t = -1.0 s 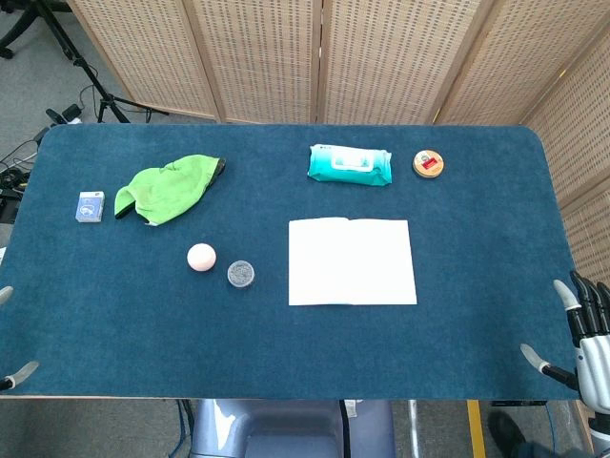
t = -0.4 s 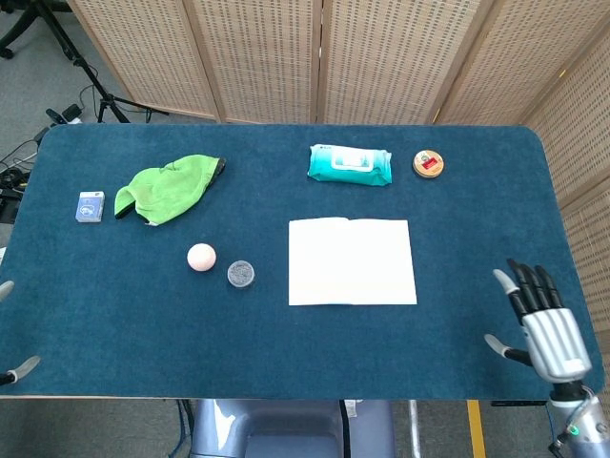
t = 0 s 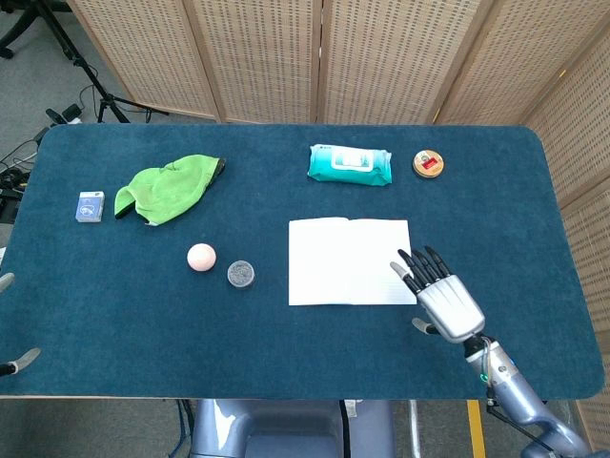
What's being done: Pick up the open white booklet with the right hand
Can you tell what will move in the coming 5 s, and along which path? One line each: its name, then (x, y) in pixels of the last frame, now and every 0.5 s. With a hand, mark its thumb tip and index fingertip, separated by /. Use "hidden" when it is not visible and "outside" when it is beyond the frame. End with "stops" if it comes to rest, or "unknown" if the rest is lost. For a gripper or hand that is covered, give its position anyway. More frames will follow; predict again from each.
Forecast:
white booklet: (352, 262) (352, 262) (352, 262) (352, 262) (352, 262) (352, 262) (352, 262) (350, 258) (351, 250) (367, 240) (401, 229)
left robot hand: (39, 350)/(12, 275) (37, 348)/(10, 272) (38, 348)/(12, 273) (34, 345)/(7, 269) (32, 345)/(3, 269) (30, 344)/(1, 268) (29, 344)/(0, 268) (29, 345)/(0, 268) (30, 345)/(1, 269) (31, 348)/(3, 272) (29, 357)/(0, 281)
right robot hand: (414, 321)/(392, 263) (376, 314)/(348, 262) (353, 314)/(320, 266) (342, 304)/(314, 263) (333, 300)/(306, 261) (326, 296)/(300, 259) (323, 292)/(296, 256) (323, 286)/(298, 252) (324, 281)/(304, 252) (343, 270)/(334, 234) (400, 270)/(415, 236)

